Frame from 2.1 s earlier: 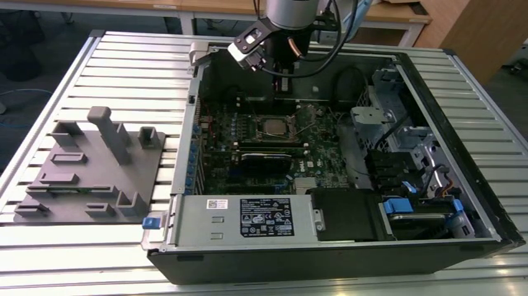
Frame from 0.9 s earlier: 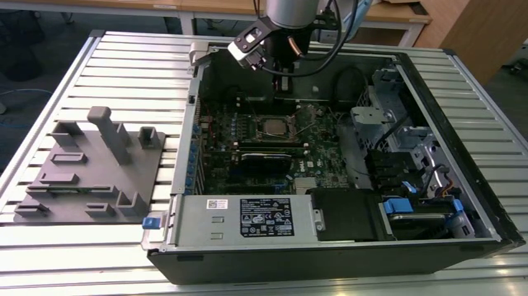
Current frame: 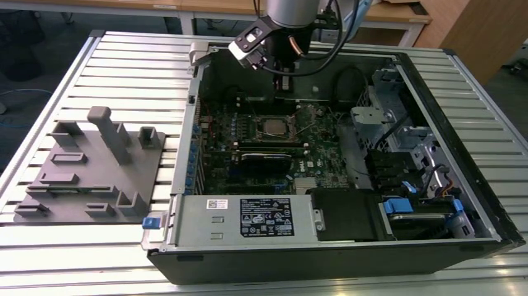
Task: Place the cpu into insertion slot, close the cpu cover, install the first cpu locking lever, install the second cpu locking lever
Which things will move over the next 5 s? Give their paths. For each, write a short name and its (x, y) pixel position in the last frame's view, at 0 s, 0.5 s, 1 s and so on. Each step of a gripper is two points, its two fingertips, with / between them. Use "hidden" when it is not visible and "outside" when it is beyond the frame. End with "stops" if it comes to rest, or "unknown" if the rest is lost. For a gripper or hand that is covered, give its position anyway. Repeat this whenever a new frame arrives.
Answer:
gripper: (278, 110)/(278, 110) (279, 110)/(279, 110) (282, 110)/(282, 110) (286, 110)/(286, 110) (292, 110)/(292, 110) (299, 110)/(299, 110) (307, 110)/(307, 110) (313, 110)/(313, 110) (319, 110)/(319, 110) stops

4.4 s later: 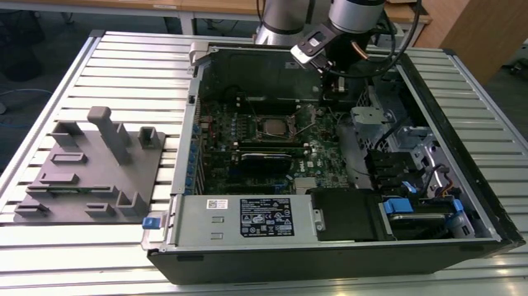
metal CPU cover: (305, 118) (305, 118) (305, 118) (305, 118) (305, 118) (305, 118) (305, 118) (303, 117) (299, 115) (293, 115) (287, 115)
gripper: (322, 110)/(322, 110) (322, 111)/(322, 111) (322, 113)/(322, 113) (322, 114)/(322, 114) (321, 116)/(321, 116) (321, 117)/(321, 117) (320, 118)/(320, 118) (316, 119)/(316, 119) (309, 119)/(309, 119) (301, 120)/(301, 119) (293, 120)/(293, 120)

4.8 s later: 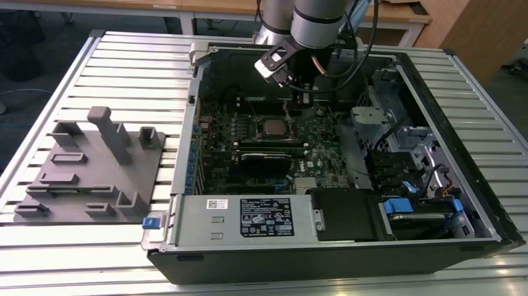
metal CPU cover: (289, 114) (285, 117) (281, 120) (278, 123) stops
gripper: (295, 120)/(295, 120) (293, 120)/(293, 120) (291, 120)/(291, 120) (291, 120)/(291, 120) (289, 121)/(289, 121) (284, 122)/(284, 122) (281, 124)/(281, 124) (278, 125)/(278, 125) stops

